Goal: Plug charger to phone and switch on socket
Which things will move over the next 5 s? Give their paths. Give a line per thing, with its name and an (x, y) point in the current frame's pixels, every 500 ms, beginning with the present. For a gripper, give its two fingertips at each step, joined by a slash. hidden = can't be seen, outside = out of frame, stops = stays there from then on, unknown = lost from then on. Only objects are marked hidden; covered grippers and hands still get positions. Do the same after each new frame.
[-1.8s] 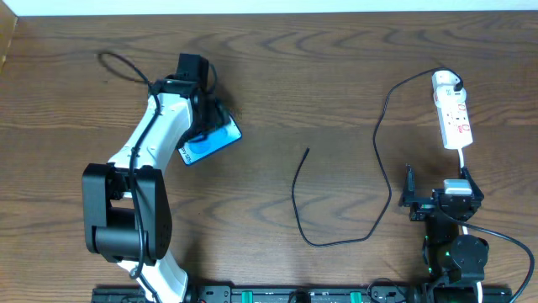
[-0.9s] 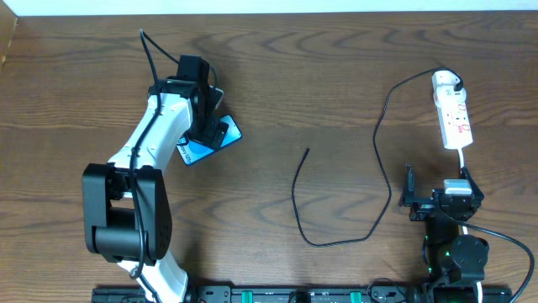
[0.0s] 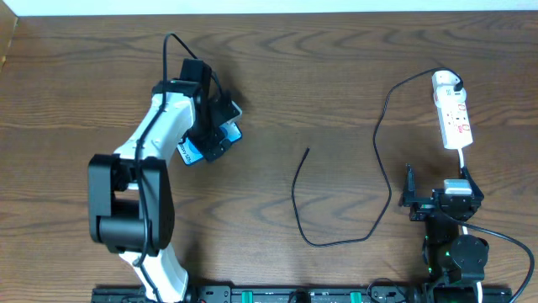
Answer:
robot's left gripper: (196, 130)/(220, 155) (199, 130)/(219, 158) (202, 129)/(221, 157) (201, 132)/(219, 159) (202, 130)/(219, 158) (202, 135)/(217, 161) (205, 140)/(219, 161) (205, 139)/(220, 162) (204, 139)/(221, 165) stops

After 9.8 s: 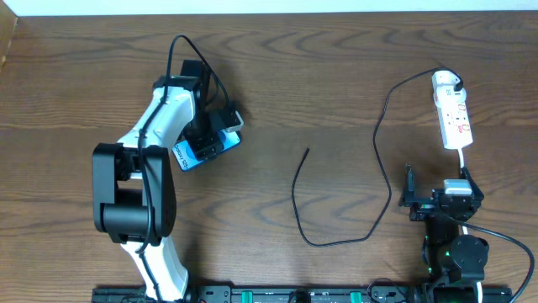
blue-screen smartphone: (207, 145) (206, 145) (232, 134) (258, 123) (274, 112) (275, 101) (276, 88) (278, 73) stops
robot's left gripper: (200, 136)/(212, 157) (198, 137)/(214, 157) (195, 134)/(214, 152) (244, 130)/(259, 142) (272, 109)/(280, 112) (270, 104)/(280, 100) (270, 94)/(280, 80) (273, 84)/(278, 59) (274, 87)/(277, 57) (276, 89)/(276, 55) (277, 90)/(276, 56)

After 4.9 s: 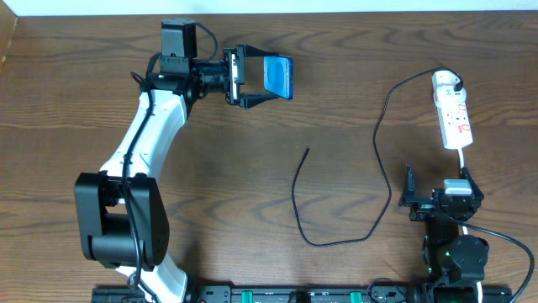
robot's left gripper: (277, 90)/(276, 56) (278, 91)/(276, 57) (279, 91)/(276, 57) (279, 91)/(276, 57) (279, 91)/(276, 57) (279, 92)/(277, 58) (279, 94)/(279, 59) (279, 94)/(279, 59) (278, 93)/(280, 60) (277, 88)/(281, 64) (277, 86)/(281, 66)

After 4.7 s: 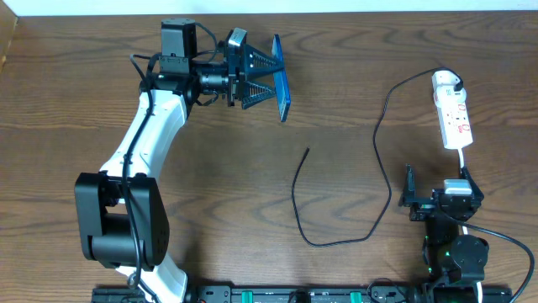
blue-screen smartphone: (281, 78) (280, 77) (264, 95) (238, 126) (225, 136) (223, 138) (223, 137) (223, 135) (223, 135) (219, 134) (217, 134)
robot's left gripper: (277, 87)/(281, 65) (276, 85)/(281, 66) (263, 108)/(275, 88) (228, 134)/(250, 119) (213, 140)/(237, 128) (212, 142)/(237, 132) (212, 141)/(237, 131) (212, 139)/(237, 128) (212, 138)/(237, 128) (206, 137)/(232, 129) (204, 137)/(231, 129)

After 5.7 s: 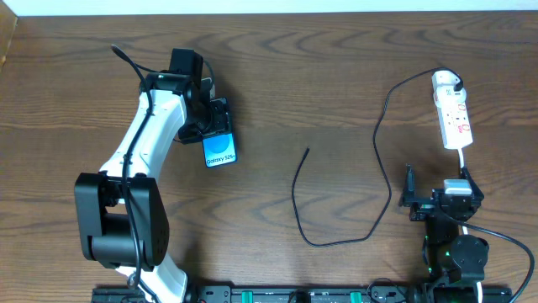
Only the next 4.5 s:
robot's right gripper: (410, 168)/(460, 168) (410, 168)/(460, 168) (410, 168)/(460, 168) (410, 168)/(460, 168) (410, 168)/(460, 168) (410, 167)/(460, 168) (410, 167)/(460, 168) (413, 156)/(466, 154) (365, 125)/(401, 113) (339, 126)/(360, 131)

